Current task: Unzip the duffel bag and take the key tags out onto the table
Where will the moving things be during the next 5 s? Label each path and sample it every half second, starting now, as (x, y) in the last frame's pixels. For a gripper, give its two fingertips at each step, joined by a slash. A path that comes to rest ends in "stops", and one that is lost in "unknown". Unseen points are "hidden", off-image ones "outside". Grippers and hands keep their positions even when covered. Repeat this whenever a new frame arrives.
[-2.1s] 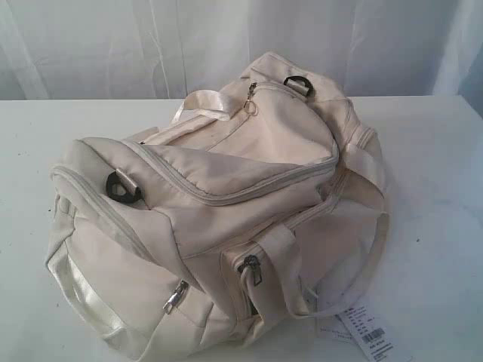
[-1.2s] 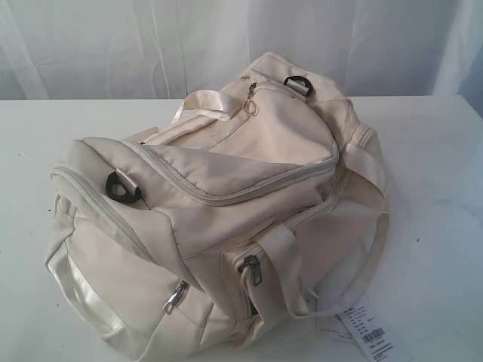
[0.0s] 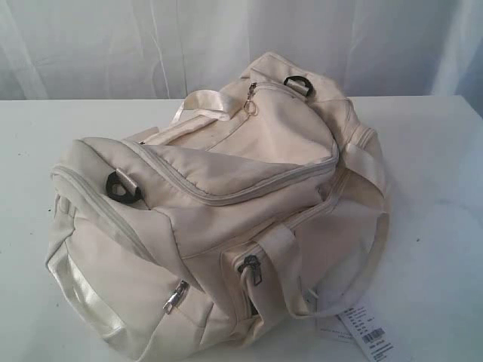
cream duffel bag: (219, 210) (219, 210) (219, 210) (219, 210) (219, 210) (219, 210) (219, 210) (219, 211) (221, 215) (224, 224) (228, 232)
robot's left gripper: outside outside outside (33, 162)/(53, 141) (45, 180)/(66, 162) (56, 198)/(77, 173) (79, 206)/(92, 170) (107, 228)/(123, 194) (116, 219)/(121, 212) (50, 167)/(56, 162) (49, 172)/(56, 168)
robot's right gripper: outside outside outside (480, 33)/(480, 33) (462, 22)/(462, 22) (392, 58)/(432, 53) (328, 74)/(378, 69) (300, 86)/(342, 81) (336, 84)/(340, 83) (388, 133)/(393, 132) (412, 167)/(417, 166)

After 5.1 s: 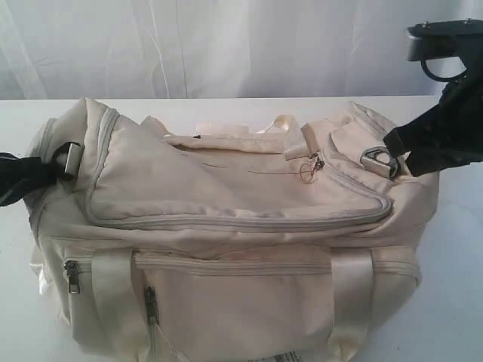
robot's left gripper: (49, 173)/(56, 169) (2, 107)/(46, 96) (46, 30)/(83, 21) (224, 104)/(260, 117) (273, 142)/(300, 160) (287, 151)/(307, 181) (302, 156)/(322, 185) (308, 169)/(327, 199) (316, 182)/(322, 192) (341, 169)/(347, 178) (355, 179)/(357, 185)
robot's right gripper: (411, 171)/(417, 170) (382, 139)/(443, 130) (350, 108)/(405, 108) (342, 119)/(395, 121) (338, 116)/(389, 121) (333, 127)/(384, 133) (332, 127)/(382, 134) (331, 125)/(381, 133) (329, 128)/(379, 133) (337, 132)/(354, 131) (345, 127)/(349, 126)

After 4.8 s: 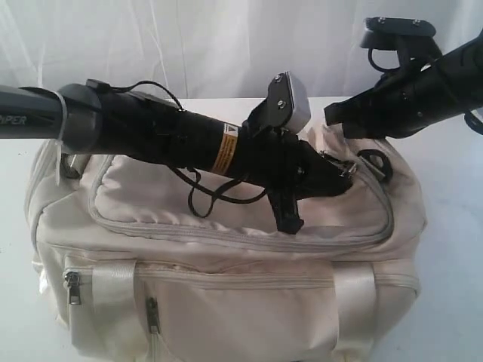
cream duffel bag: (226, 240) (225, 238) (224, 237) (234, 241) (237, 242) (237, 242) (234, 239) stops
robot's left gripper: (352, 183)/(355, 190) (359, 172)/(361, 178) (365, 180)/(368, 184) (400, 211)/(402, 214) (402, 215)/(404, 219) (399, 212)/(400, 216) (395, 200)/(397, 204) (399, 140)/(402, 143) (390, 154)/(393, 157) (380, 151)/(383, 155) (377, 130)/(380, 133)
robot's right gripper: (344, 130)/(348, 130) (347, 123)/(350, 123) (347, 120)/(350, 120) (339, 104)/(367, 102) (339, 136)/(374, 130) (348, 161)/(373, 158) (357, 145)/(360, 144) (351, 121)/(354, 121) (354, 109)/(368, 105) (417, 135)/(453, 108) (384, 174)/(411, 143)

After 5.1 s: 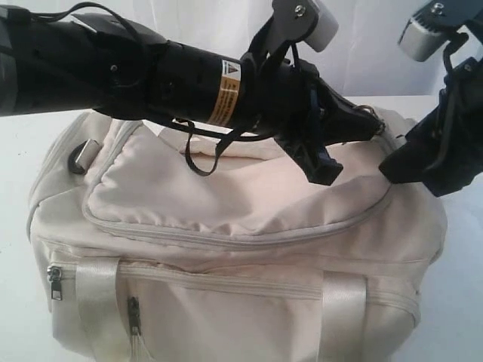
cream duffel bag: (234, 235) (234, 235) (235, 235) (236, 237) (236, 238) (236, 238) (235, 238) (235, 238) (242, 242) stops
robot's left gripper: (376, 126)/(379, 130) (379, 127)/(382, 130) (385, 138)/(388, 142) (392, 146)/(394, 150) (392, 146)/(394, 150) (392, 147)/(395, 151) (412, 163)/(414, 167) (430, 173)/(434, 178) (451, 178)/(455, 183) (428, 136)/(431, 140) (411, 132)/(414, 136)
robot's right gripper: (383, 173)/(409, 143) (390, 168)/(400, 156) (391, 156)/(393, 153) (390, 102)/(394, 100) (361, 115)/(404, 104) (369, 120)/(382, 118) (369, 121)/(370, 121) (368, 113)/(369, 113) (467, 118)/outside (461, 204)/(467, 141) (442, 180)/(480, 123)

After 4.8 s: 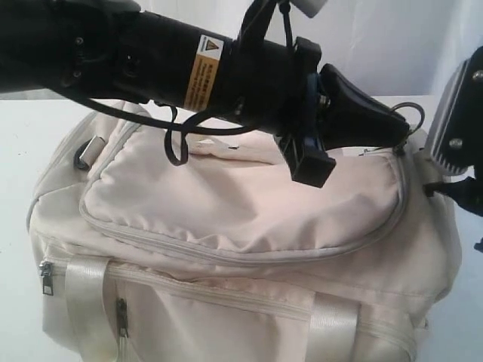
cream duffel bag: (239, 239) (241, 242) (241, 242) (241, 242) (241, 242) (238, 241) (236, 240) (181, 235) (113, 230) stops
robot's left gripper: (413, 135)/(416, 139) (421, 135)/(433, 152) (329, 82)/(350, 90) (113, 50)/(128, 40) (83, 144)/(100, 131) (89, 155)/(106, 148) (91, 160)/(95, 159) outside outside/(0, 66) (138, 75)/(157, 92) (154, 160)/(173, 188)
robot's right gripper: (441, 188)/(462, 125) (447, 201)/outside (466, 188)/outside (469, 153)/outside (468, 148)/outside (468, 148)/outside (468, 150)/outside (381, 139)/(440, 144) (368, 124)/(424, 132) (368, 118)/(423, 126) (368, 120)/(424, 128)

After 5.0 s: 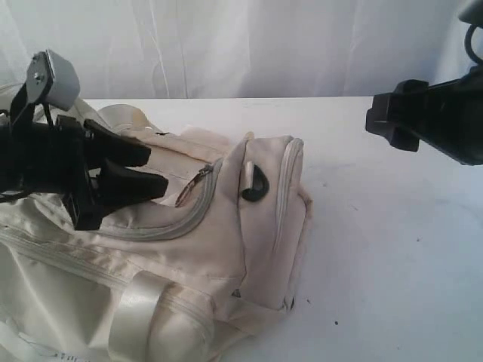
robot's left gripper: (154, 160)/(173, 188) (174, 188)/(189, 221) (177, 191)/(192, 214) (182, 197)/(191, 213) (186, 203)/(188, 207) (187, 202)/(189, 205) (162, 146)/(165, 149) (171, 166)/(173, 169) (175, 195)/(176, 198) (169, 266)/(169, 269) (154, 255)/(155, 258)
robot's right gripper: (368, 120)/(424, 128) (368, 120)/(424, 128) (368, 120)/(424, 128) (368, 119)/(423, 128) (368, 118)/(423, 127) (368, 118)/(423, 127) (361, 114)/(415, 124) (292, 159)/(335, 139) (264, 202)/(298, 154) (253, 246)/(259, 162) (212, 262)/(214, 186)

